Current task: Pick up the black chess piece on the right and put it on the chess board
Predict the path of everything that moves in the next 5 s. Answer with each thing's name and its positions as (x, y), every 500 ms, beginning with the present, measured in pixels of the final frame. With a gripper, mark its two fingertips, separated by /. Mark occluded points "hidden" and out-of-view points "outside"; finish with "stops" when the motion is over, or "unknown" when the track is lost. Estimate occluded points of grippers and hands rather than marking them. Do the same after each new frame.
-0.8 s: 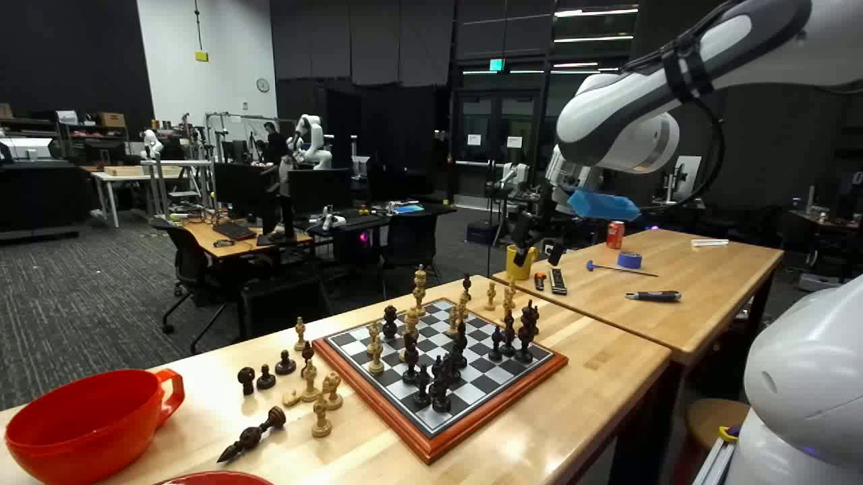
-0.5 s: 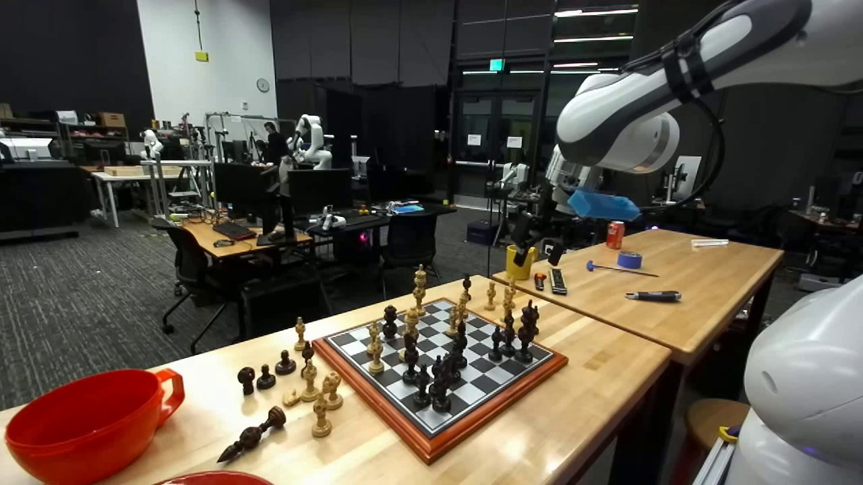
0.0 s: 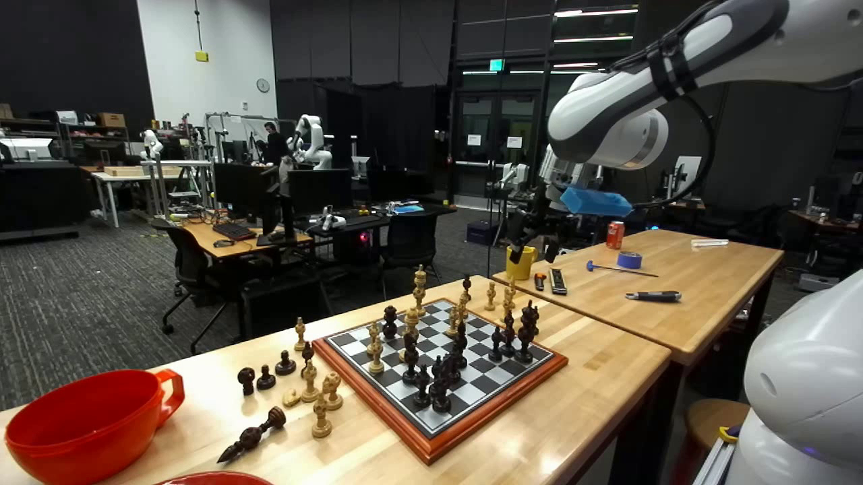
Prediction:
black chess piece: (534, 323) (534, 323) (534, 323) (534, 323) (534, 323) (534, 323) (534, 323) (534, 323) (534, 323) (534, 322) (533, 286)
gripper: (547, 262)/(515, 263) (534, 255)/(502, 256) (534, 255)/(502, 256) (534, 260)/(499, 259) (540, 268)/(501, 265) (551, 285)/(513, 281) (559, 298)/(522, 294) (551, 305)/(527, 302) (549, 313)/(529, 310) (542, 319)/(533, 318) (540, 290)/(530, 288)

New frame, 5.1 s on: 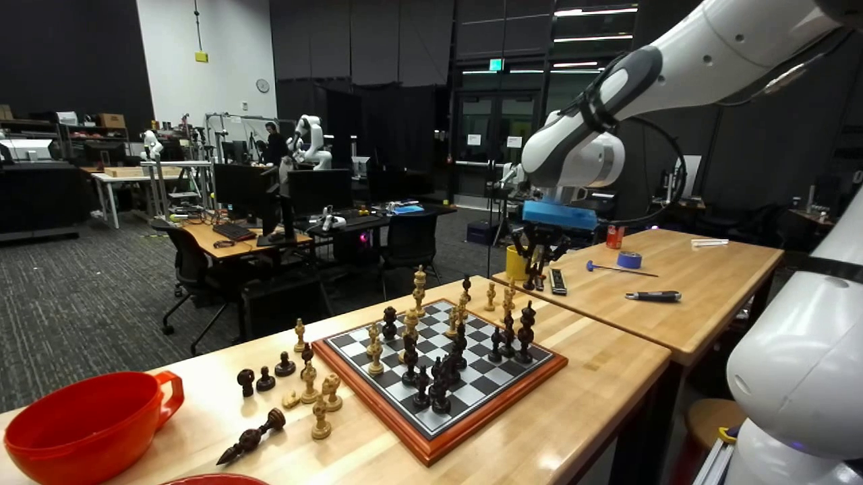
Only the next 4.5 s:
black chess piece: (533, 273) (517, 265) (498, 281) (493, 301) (504, 319) (504, 331) (492, 337) (486, 349) (491, 358) (492, 358)
gripper: (539, 276)/(529, 274) (526, 258)/(516, 256) (504, 277)/(495, 277) (501, 298)/(492, 299) (514, 318)/(505, 320) (514, 334)/(505, 337) (494, 330)/(485, 333) (492, 342)/(484, 347) (500, 349)/(486, 357) (500, 335)/(475, 347)

